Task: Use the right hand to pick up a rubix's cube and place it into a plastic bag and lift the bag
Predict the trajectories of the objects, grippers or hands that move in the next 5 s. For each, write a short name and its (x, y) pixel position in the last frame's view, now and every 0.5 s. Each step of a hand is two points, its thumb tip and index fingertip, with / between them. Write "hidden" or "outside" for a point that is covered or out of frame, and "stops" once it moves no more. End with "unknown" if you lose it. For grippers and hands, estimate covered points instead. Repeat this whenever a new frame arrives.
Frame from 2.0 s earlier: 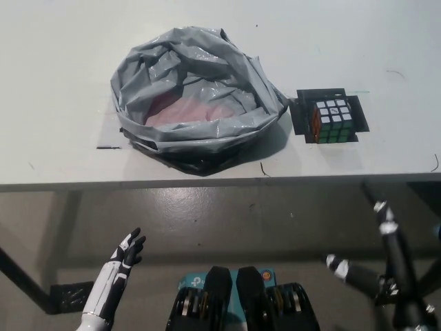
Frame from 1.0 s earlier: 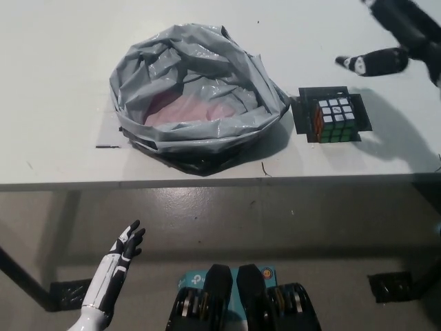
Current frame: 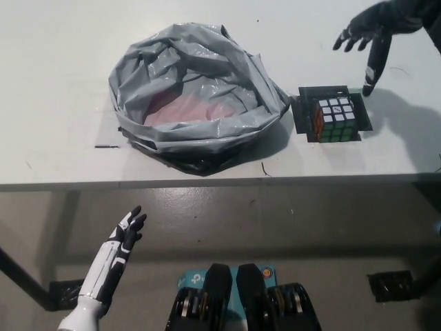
Rubik's cube: (334, 121) (334, 121) (334, 121) (334, 121) (334, 121) (334, 121) (334, 121) (334, 121) (334, 120) (332, 118) (327, 106)
left robot hand: (136, 226)/(140, 206) (137, 232)/(142, 205) (141, 232)/(143, 204) (143, 231)/(145, 204) (143, 230)/(146, 203) (144, 228)/(147, 201) (147, 227)/(150, 200) (148, 227)/(151, 200) (148, 226)/(152, 199) (149, 225)/(153, 198) (151, 222)/(154, 195)
right robot hand: (365, 95)/(333, 49) (356, 95)/(322, 61) (346, 117)/(318, 82) (343, 126)/(315, 90) (346, 131)/(320, 92) (347, 138)/(324, 95) (346, 140)/(325, 97) (342, 140)/(321, 97) (340, 139)/(319, 97) (336, 133)/(319, 94) (325, 119)/(325, 80)

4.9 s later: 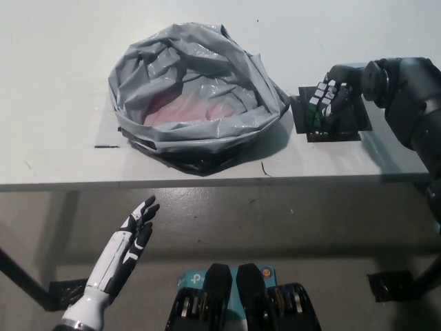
Rubik's cube: (327, 108) (329, 99) (334, 104) (336, 105) (336, 105) (336, 105) (337, 105) (339, 106) (342, 106) (348, 105) (363, 103)
right robot hand: (324, 123)/(324, 82) (331, 105)/(330, 74) (348, 39)/(348, 21) (343, 12)/(345, 0) (328, 56)/(326, 26) (324, 118)/(312, 72) (325, 121)/(316, 78) (329, 124)/(321, 83) (331, 124)/(325, 82) (330, 119)/(334, 81) (342, 107)/(355, 83)

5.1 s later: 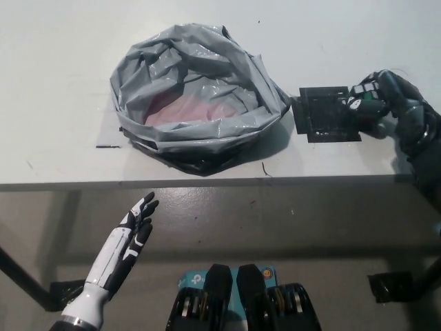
Rubik's cube: (367, 102) (378, 99) (364, 92) (343, 60) (317, 11) (232, 1) (214, 32) (200, 78) (198, 89) stops
left robot hand: (150, 221)/(153, 192) (151, 227)/(154, 200) (150, 232)/(154, 205) (150, 235)/(153, 208) (148, 239)/(152, 212) (149, 238)/(153, 211) (149, 237)/(153, 210) (151, 233)/(155, 207) (153, 228)/(157, 202) (157, 224)/(160, 196) (157, 226)/(159, 198)
right robot hand: (346, 103)/(360, 83) (373, 86)/(398, 74) (376, 73)/(378, 70) (365, 47)/(365, 42) (339, 8)/(343, 7) (251, 0)/(256, 0) (219, 13)/(230, 13) (204, 47)/(218, 29) (199, 51)/(212, 30) (206, 3)/(219, 0) (220, 31)/(229, 11)

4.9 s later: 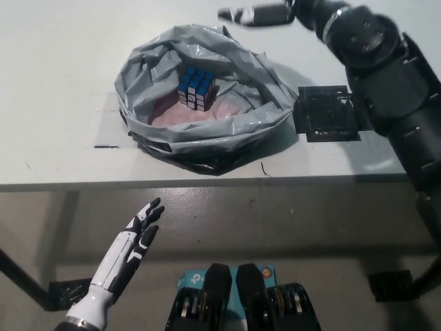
Rubik's cube: (197, 89) (195, 89) (197, 90) (196, 92) (216, 81) (230, 67) (216, 31) (214, 54) (203, 126) (200, 119) (202, 110)
grey plastic bag: (203, 100) (201, 101) (205, 105) (198, 93) (213, 59) (227, 32) (214, 14) (213, 28) (192, 74) (199, 74) (210, 70)
left robot hand: (157, 226)/(159, 198) (157, 226)/(160, 198) (158, 226)/(160, 198) (158, 226)/(160, 197) (158, 227)/(160, 198) (158, 228)/(160, 199) (159, 227)/(160, 197) (161, 226)/(161, 195) (163, 226)/(161, 193) (165, 220)/(164, 188) (168, 221)/(166, 188)
right robot hand: (218, 14)/(227, 0) (229, 100)/(236, 54) (246, 99)/(248, 67) (243, 46)/(251, 29) (247, 6)/(260, 0) (252, 0)/(263, 0) (240, 0)/(252, 0) (232, 0)/(243, 0) (222, 0)/(234, 0) (241, 0)/(247, 0) (247, 10)/(248, 0)

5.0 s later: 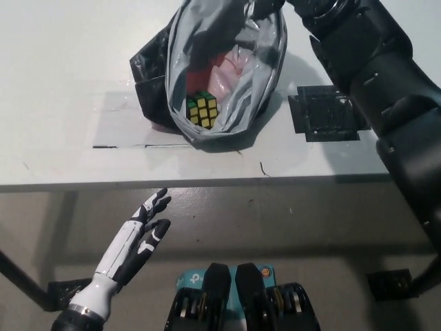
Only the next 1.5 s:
left robot hand: (168, 221)/(166, 188) (172, 222)/(167, 190) (167, 219)/(167, 190) (162, 210)/(166, 185)
right robot hand: (247, 10)/(248, 0) (267, 3)/(278, 0) (269, 73)/(277, 34) (273, 192)/(282, 121)

